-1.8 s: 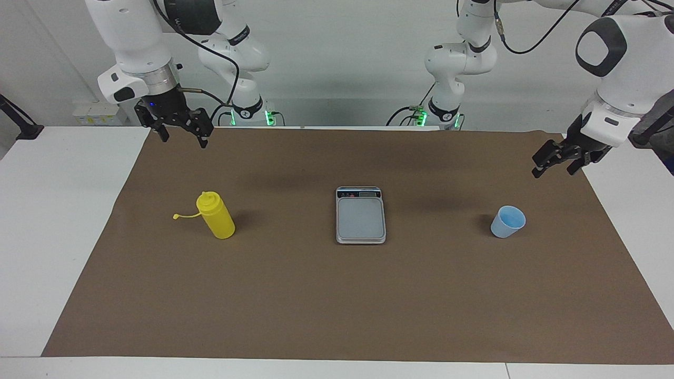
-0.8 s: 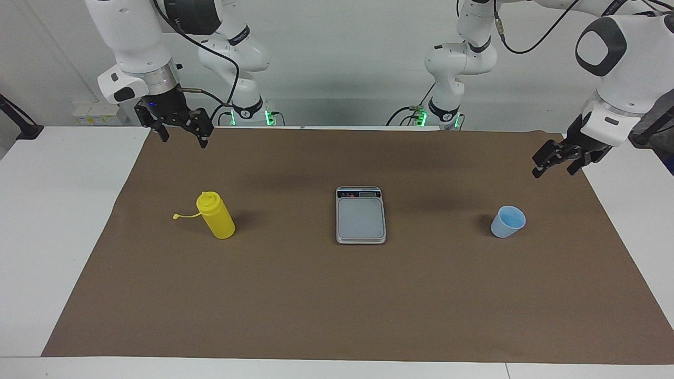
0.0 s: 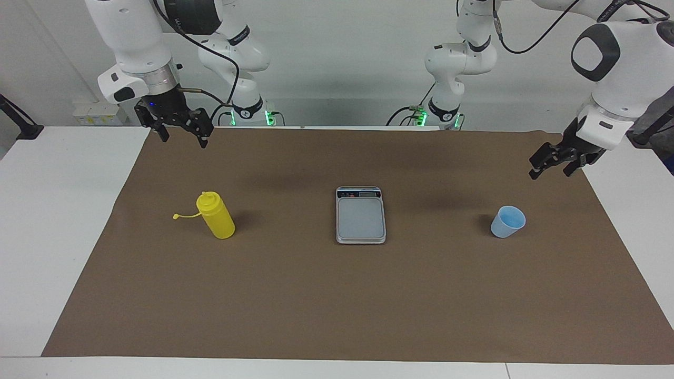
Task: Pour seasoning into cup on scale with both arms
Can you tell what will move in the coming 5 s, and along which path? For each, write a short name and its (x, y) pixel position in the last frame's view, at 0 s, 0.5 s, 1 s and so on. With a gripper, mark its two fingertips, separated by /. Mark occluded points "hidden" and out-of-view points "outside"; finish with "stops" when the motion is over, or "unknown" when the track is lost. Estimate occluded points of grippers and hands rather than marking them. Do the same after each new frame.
blue plastic cup: (508, 221) (508, 221) (508, 221) (508, 221) (508, 221) (508, 221) (508, 221) (504, 218) (503, 217) (505, 219) (492, 216)
robot's left gripper: (536, 176)/(568, 172) (527, 181)/(559, 179) (522, 194)/(552, 192) (516, 204)/(544, 201) (513, 210)/(540, 207) (507, 217)/(534, 214) (508, 219)/(528, 216) (512, 219)/(515, 219) (512, 219)/(514, 219) (515, 220)/(517, 220) (501, 217)/(503, 217)

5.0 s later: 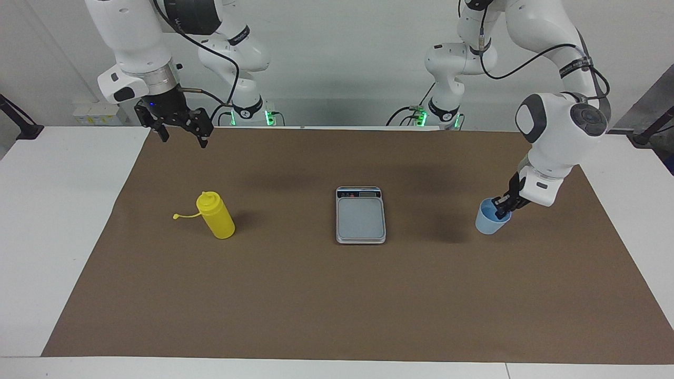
blue plastic cup: (492, 216) (448, 208) (412, 204) (390, 205) (379, 209) (373, 214) stops
robot's left gripper: (500, 216)/(502, 216) (459, 207)/(460, 207) (418, 202)/(419, 201) (396, 203)/(397, 202) (386, 210)/(387, 209) (382, 214)/(383, 213) (381, 217)/(382, 216) (378, 217)/(380, 216) (375, 218)/(384, 213) (382, 211)/(393, 203) (415, 196)/(428, 190)

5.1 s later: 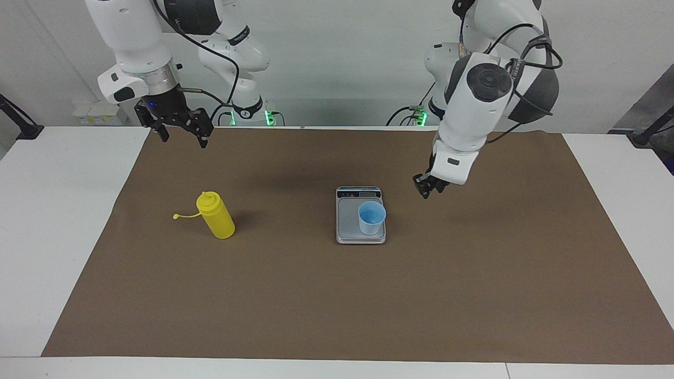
yellow squeeze bottle: (216, 216) (216, 216) (216, 216) (216, 216) (216, 216) (216, 216) (216, 216) (217, 216) (218, 217) (218, 219) (245, 212)
robot's left gripper: (426, 196)/(440, 191) (505, 196)/(520, 193) (535, 196)/(551, 194) (528, 195)/(547, 192) (535, 173)/(555, 170) (545, 162)/(569, 158) (538, 160)/(571, 156) (535, 164)/(569, 160) (530, 158)/(565, 156) (524, 158)/(559, 156) (524, 158)/(559, 156)
robot's right gripper: (167, 139)/(203, 145) (165, 140)/(202, 144) (156, 165)/(191, 155) (172, 183)/(203, 165) (180, 200)/(205, 178) (191, 214)/(213, 191) (206, 224)/(227, 201) (213, 230)/(234, 207) (216, 231)/(233, 212) (219, 232)/(232, 218) (246, 225)/(259, 211)

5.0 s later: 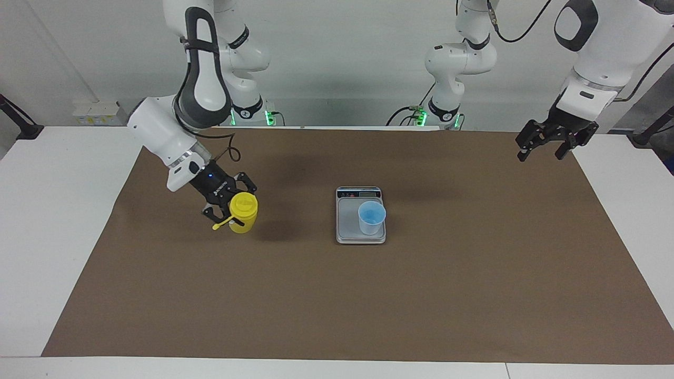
yellow squeeze bottle: (242, 213) (271, 209) (290, 211) (306, 215) (307, 215) (319, 214) (324, 212) (329, 213) (332, 216) (333, 216) (335, 211)
robot's right gripper: (243, 226)/(255, 212) (280, 220)/(293, 208) (292, 224)/(300, 213) (315, 226)/(316, 217) (314, 225)/(310, 218) (328, 225)/(317, 220) (335, 223)/(323, 219) (340, 223)/(328, 221) (343, 226)/(330, 223) (344, 225)/(331, 223) (348, 221)/(336, 219)

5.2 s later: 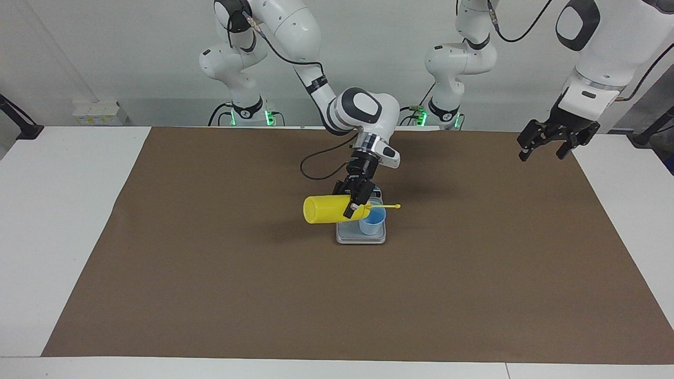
yellow squeeze bottle: (336, 208) (320, 196) (293, 191) (266, 202) (251, 206) (242, 209) (230, 216) stops
robot's right gripper: (346, 218)/(336, 217) (323, 206)/(321, 204) (294, 203)/(303, 199) (260, 216)/(275, 211) (247, 220)/(263, 213) (239, 223)/(256, 213) (228, 229)/(244, 218) (228, 231)/(243, 220) (217, 232)/(244, 213) (214, 228)/(240, 210) (198, 225)/(223, 206)

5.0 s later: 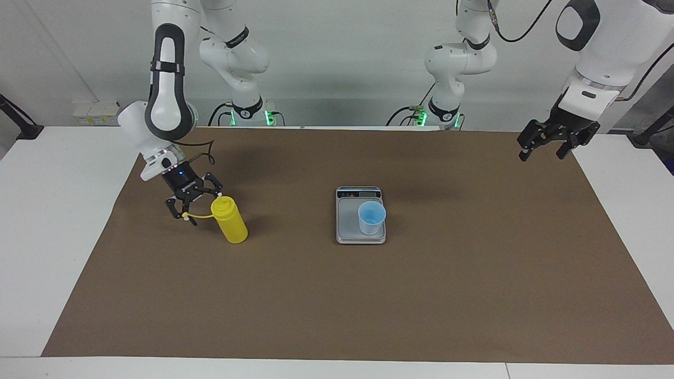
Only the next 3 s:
robot's right gripper: (197, 225)/(222, 206) (176, 215)/(201, 195) (163, 197)/(197, 180) (180, 167)/(219, 164) (179, 141)/(218, 144) stops

